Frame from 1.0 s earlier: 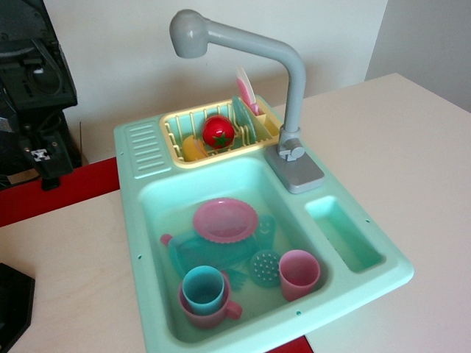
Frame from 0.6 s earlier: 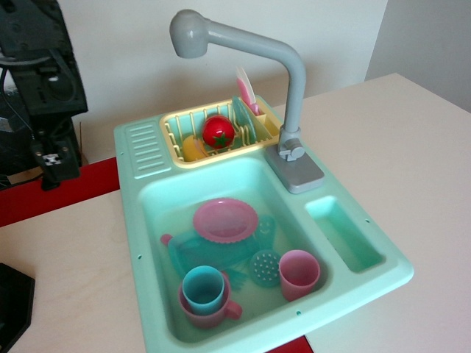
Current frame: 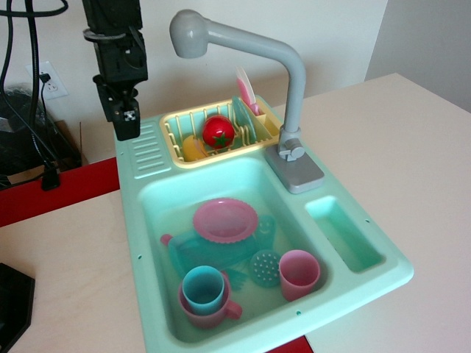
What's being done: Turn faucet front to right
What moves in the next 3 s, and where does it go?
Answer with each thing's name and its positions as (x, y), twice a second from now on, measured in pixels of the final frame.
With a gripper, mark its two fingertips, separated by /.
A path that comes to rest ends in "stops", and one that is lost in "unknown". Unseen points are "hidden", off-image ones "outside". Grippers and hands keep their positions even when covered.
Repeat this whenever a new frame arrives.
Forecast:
gray toy faucet: (258, 60) (258, 61) (258, 65) (271, 80) stops
black robot gripper: (130, 138)/(124, 133) (164, 145)/(158, 140) (187, 156)/(182, 150) (190, 187)/(188, 179) (169, 167)/(165, 160) (150, 168)/(146, 160) (116, 181)/(112, 174)

